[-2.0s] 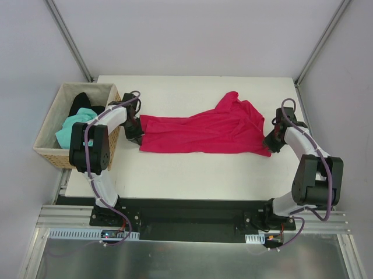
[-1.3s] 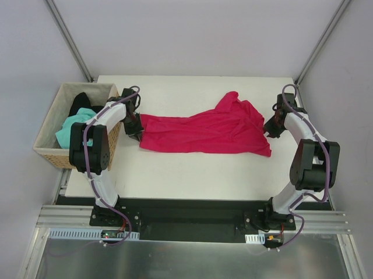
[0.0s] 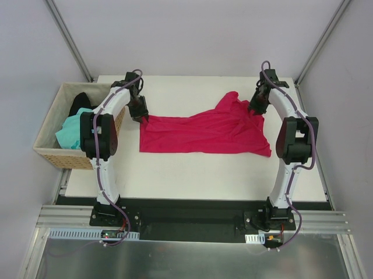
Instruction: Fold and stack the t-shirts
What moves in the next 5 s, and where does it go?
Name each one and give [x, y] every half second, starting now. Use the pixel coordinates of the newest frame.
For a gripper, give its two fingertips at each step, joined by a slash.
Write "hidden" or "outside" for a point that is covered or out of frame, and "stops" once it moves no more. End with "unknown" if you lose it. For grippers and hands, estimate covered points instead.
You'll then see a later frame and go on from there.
robot's left gripper: [144, 122]/[148, 121] [145, 123]/[150, 122] [150, 125]/[152, 124] stops
robot's right gripper: [250, 112]/[254, 114] [249, 113]/[253, 115] [249, 115]/[252, 117] [246, 117]/[250, 119] [242, 119]/[245, 121] [240, 122]/[244, 124] [240, 123]/[243, 124] [244, 123]/[247, 125] [244, 125]/[247, 126] [243, 127]/[244, 127] [240, 119]/[240, 119]

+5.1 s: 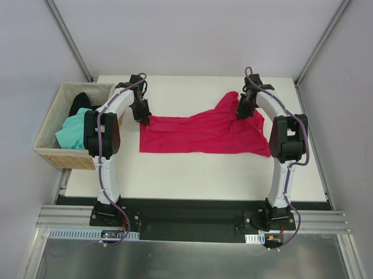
robot's right gripper: [238, 119]/[238, 119] [229, 121]/[231, 122] [239, 115]/[243, 116] [242, 115]/[245, 116] [245, 118]/[248, 119] [244, 120]/[247, 121] [244, 119]/[247, 121] [243, 117]/[247, 118] [244, 115]/[247, 116] [242, 115]/[245, 116] [242, 117]/[245, 119]

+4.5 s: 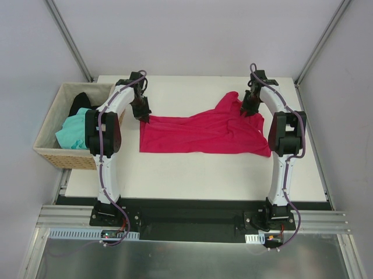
robot's left gripper: [149, 123]/[149, 123] [148, 125]/[149, 125] [148, 125]/[149, 125] [147, 123]/[148, 123] [145, 115]/[145, 115] [143, 117]/[144, 117] [141, 113]/[141, 113] [139, 110]/[140, 110] [136, 108]/[137, 107] [134, 113]/[134, 112] [132, 115]/[133, 115]
robot's right gripper: [242, 115]/[245, 116] [242, 118]/[245, 119] [243, 118]/[243, 118] [245, 116]/[245, 116] [248, 112]/[248, 112] [256, 114]/[256, 114] [262, 104]/[262, 104] [267, 100]/[267, 100] [273, 100]/[273, 100] [274, 110]/[274, 110] [274, 119]/[274, 119]

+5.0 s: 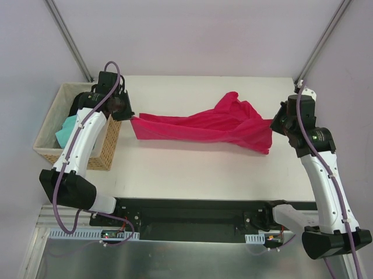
red t-shirt: [217, 126] [215, 127] [214, 129] [213, 131] [211, 133] stops
robot's left gripper: [131, 117]/[132, 117] [129, 125]/[130, 125] [128, 132]/[129, 132] [128, 134]/[129, 134] [128, 134]/[129, 133] [129, 132]/[130, 132] [129, 131]/[130, 131] [131, 129]/[132, 128] [133, 125]/[133, 125] stops
robot's right gripper: [274, 121]/[274, 121] [272, 128]/[272, 128] [270, 133]/[270, 133] [269, 134]/[269, 134] [265, 134]/[265, 134] [260, 129]/[260, 129] [257, 126]/[257, 126] [256, 123]/[256, 123] [252, 117]/[252, 117] [249, 118]/[249, 118] [249, 112]/[249, 112]

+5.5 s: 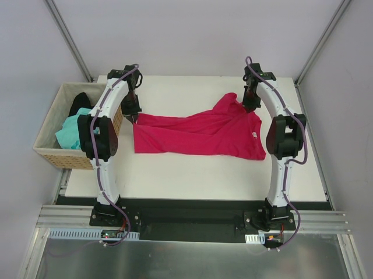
robot's left gripper: [133, 123]/[133, 123] [133, 124]/[134, 124] [124, 126]/[144, 124] [125, 124]/[145, 121] [125, 121]/[146, 118] [125, 133]/[146, 130] [131, 142]/[145, 139] [132, 150]/[143, 148] [134, 153]/[143, 151] [134, 152]/[141, 151] [138, 152]/[138, 152]
robot's right gripper: [249, 112]/[249, 112] [249, 112]/[249, 112] [244, 112]/[253, 113] [251, 111]/[254, 112] [247, 140]/[252, 141] [248, 142]/[254, 144] [253, 144]/[257, 146] [255, 146]/[257, 147] [257, 145]/[259, 145] stops

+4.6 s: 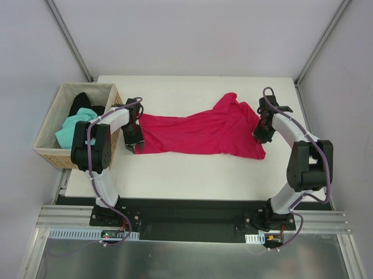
robot's left gripper: [135, 152]/[141, 151] [138, 152]/[138, 152] [138, 152]/[138, 152] [138, 152]/[139, 152] [135, 150]/[136, 150] [133, 150]/[133, 150] [132, 151]/[132, 151] [132, 151]/[132, 151] [129, 149]/[135, 147] [132, 140]/[138, 138] [135, 133]/[140, 131]
robot's right gripper: [258, 142]/[259, 143] [258, 143]/[259, 143] [255, 145]/[259, 147] [256, 150]/[256, 150] [259, 151]/[259, 151] [261, 150]/[261, 150] [260, 149]/[264, 150] [264, 142]/[268, 143] [264, 133]/[268, 135] [253, 127]/[257, 128] [245, 122]/[247, 123]

